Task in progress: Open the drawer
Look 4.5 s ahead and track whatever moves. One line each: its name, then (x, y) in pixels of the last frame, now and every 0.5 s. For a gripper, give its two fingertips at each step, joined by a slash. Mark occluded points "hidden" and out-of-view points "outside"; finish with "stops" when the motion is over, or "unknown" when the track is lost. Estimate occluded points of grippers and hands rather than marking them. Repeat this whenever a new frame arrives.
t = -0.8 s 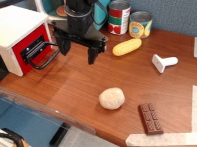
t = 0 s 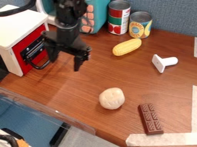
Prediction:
red-fronted wooden drawer: (18, 44) (18, 44) (18, 44) (18, 44) (19, 45) (28, 48) (35, 51) (42, 54) (48, 56) (50, 57)
black robot gripper: (53, 62)/(76, 71) (45, 59)/(66, 68) (42, 56)/(61, 64) (45, 61)/(58, 66) (49, 63)/(55, 65) (59, 64)/(64, 66) (68, 66)/(73, 68) (75, 69)/(81, 70) (81, 70)/(86, 72) (77, 65)/(92, 68)

